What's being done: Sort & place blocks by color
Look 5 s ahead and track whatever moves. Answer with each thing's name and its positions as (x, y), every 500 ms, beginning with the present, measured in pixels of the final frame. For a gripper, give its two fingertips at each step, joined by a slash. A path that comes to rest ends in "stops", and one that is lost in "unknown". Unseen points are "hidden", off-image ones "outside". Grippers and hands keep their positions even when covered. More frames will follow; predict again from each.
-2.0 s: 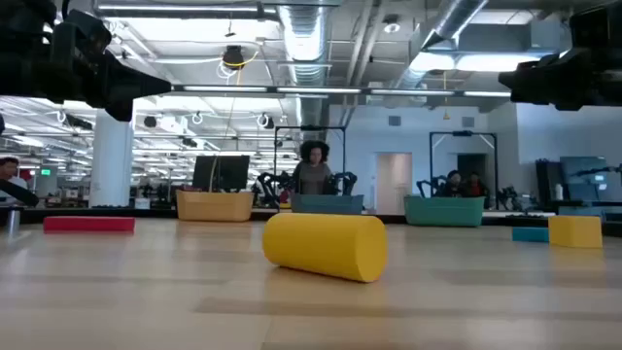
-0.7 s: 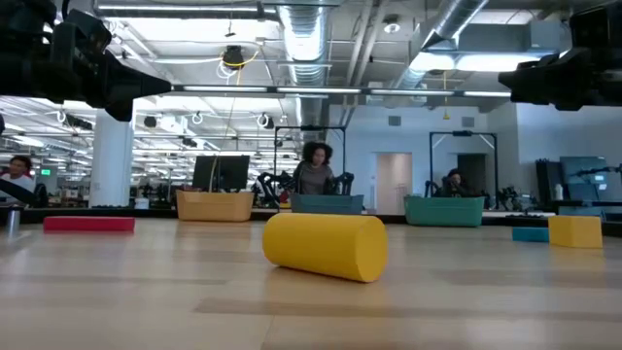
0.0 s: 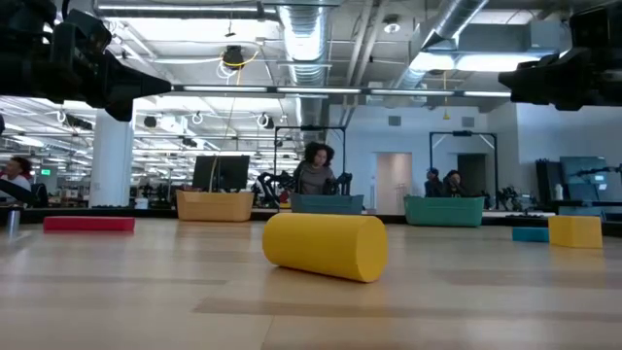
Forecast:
robot's left gripper: (170, 91)/(170, 91) (173, 83)/(173, 83) (170, 89)/(170, 89) (168, 101)/(168, 101) (173, 91)/(174, 90) (173, 69)/(170, 51) (175, 70)/(175, 54) (208, 98)/(215, 76) (188, 118)/(195, 109) (186, 138)/(190, 134) (179, 140)/(181, 141)
robot's right gripper: (505, 82)/(505, 82) (493, 90)/(492, 89) (493, 78)/(493, 78) outside (478, 73)/(478, 74) (469, 19)/(468, 23) (408, 17)/(408, 24) (400, 78)/(404, 96) (397, 110)/(407, 128) (380, 112)/(388, 129) (389, 108)/(400, 117)

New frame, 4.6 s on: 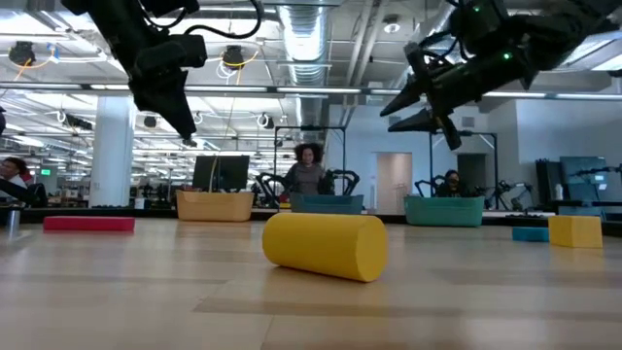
long red block: (88, 224) (88, 224) (88, 224) (88, 224) (103, 219) (177, 186) (241, 145) (221, 189) (223, 198) hidden hidden
robot's left gripper: (189, 137)/(192, 133) (179, 141)/(179, 141) (153, 183)/(150, 184) (108, 225)/(101, 230) (113, 228)/(109, 230) (209, 177)/(213, 176) (241, 136)/(248, 135) (225, 192)/(231, 192) (218, 197)/(228, 199) (222, 169)/(232, 169) (247, 99)/(257, 95)
robot's right gripper: (380, 115)/(388, 130) (393, 111)/(405, 120) (400, 140)/(412, 146) (397, 167)/(409, 170) (390, 171)/(399, 174) (392, 154)/(397, 156) (384, 133)/(388, 135) (378, 123)/(383, 126) (377, 122)/(382, 126) (372, 118)/(377, 123) (362, 109)/(369, 118)

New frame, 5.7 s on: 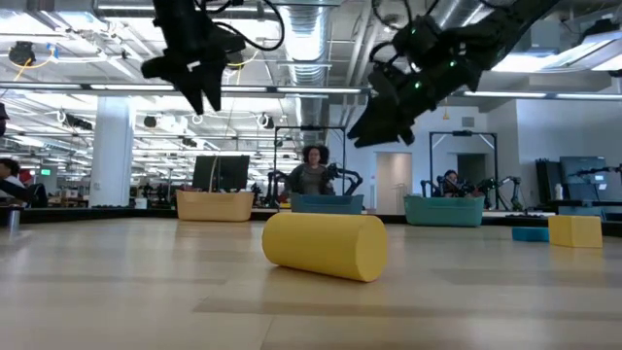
robot's left gripper: (198, 113)/(213, 111) (154, 122)/(163, 123) (89, 157)/(89, 153) (36, 109)/(14, 93) (163, 62)/(154, 40) (202, 84)/(198, 66) (239, 84)/(239, 68) (269, 93)/(271, 92) (277, 122)/(281, 120) (310, 71)/(316, 64) (305, 82)/(308, 74)
robot's right gripper: (347, 139)/(355, 148) (328, 131)/(335, 143) (277, 74)/(286, 91) (298, 142)/(310, 152) (383, 185)/(381, 190) (503, 199)/(487, 203) (419, 150)/(418, 156) (448, 125)/(449, 130) (400, 115)/(402, 117) (370, 95)/(370, 98) (355, 98)/(351, 109)

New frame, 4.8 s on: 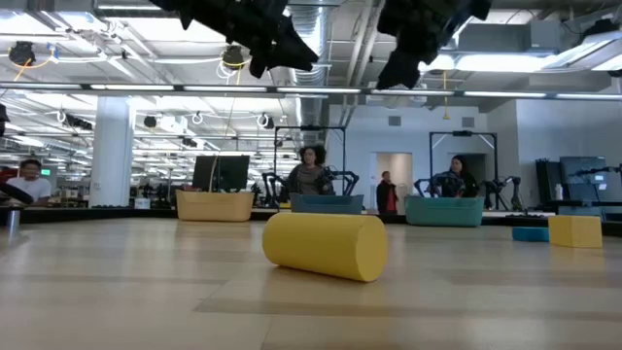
robot's left gripper: (311, 70)/(316, 63) (288, 73)/(289, 65) (272, 48)/(277, 37) (269, 55)/(276, 43) (266, 58)/(275, 47) (261, 61)/(270, 51) (261, 62)/(270, 53) (260, 70)/(270, 62) stops
robot's right gripper: (378, 77)/(375, 88) (357, 167)/(344, 178) (344, 227)/(326, 222) (321, 237)/(301, 227) (380, 240)/(359, 241) (312, 179)/(300, 186) (286, 179)/(282, 186) (309, 208)/(307, 210) (316, 208)/(316, 208) (315, 219)/(315, 219) (336, 202)/(336, 203)

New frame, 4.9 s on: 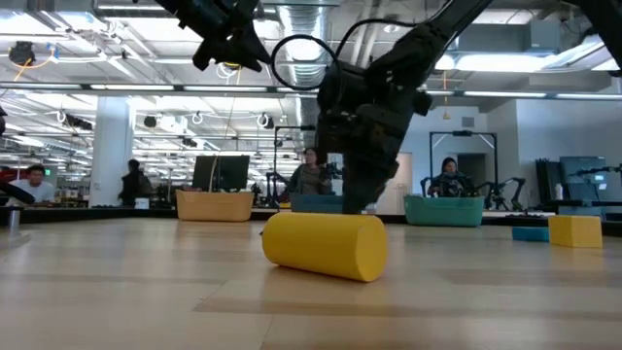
blue triangular block: (275, 227) (275, 227) (275, 227) (272, 227) (267, 227) (260, 227) (251, 227) stops
robot's left gripper: (261, 70)/(270, 64) (259, 75)/(267, 69) (246, 91)/(256, 84) (249, 85)/(259, 77) (250, 83)/(260, 74) (244, 89)/(254, 81) (238, 89)/(250, 81) (217, 103)/(230, 98) (232, 105)/(244, 97) (240, 98)/(251, 90) (254, 84)/(264, 74)
robot's right gripper: (345, 219)/(345, 219) (333, 194)/(326, 195) (356, 227)/(316, 213) (341, 230)/(313, 222) (315, 205)/(297, 201) (330, 223)/(312, 221) (320, 237)/(312, 236) (307, 181)/(307, 181) (304, 111)/(304, 111) (301, 105)/(301, 105) (294, 132)/(295, 133)

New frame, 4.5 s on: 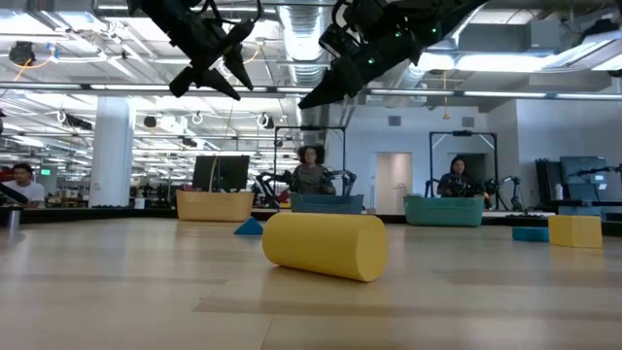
small red block: hidden hidden hidden hidden hidden hidden hidden (328, 160) (323, 94) (314, 85) (309, 75)
robot's left gripper: (240, 98)/(251, 90) (254, 84)/(264, 74) (254, 91)/(263, 82) (249, 94)/(259, 87) (247, 96)/(256, 91) (246, 96)/(255, 91) (249, 94)/(258, 88) (256, 89)/(267, 79) (288, 80)/(301, 55) (290, 86)/(304, 62) (304, 93)/(316, 70)
robot's right gripper: (301, 105)/(301, 105) (294, 132)/(295, 133) (303, 202)/(305, 207) (331, 231)/(330, 233) (331, 190)/(332, 195) (357, 234)/(356, 231) (353, 232)/(353, 230) (342, 152)/(343, 150) (330, 100)/(333, 97) (328, 95)/(330, 91) (322, 85)/(324, 81)

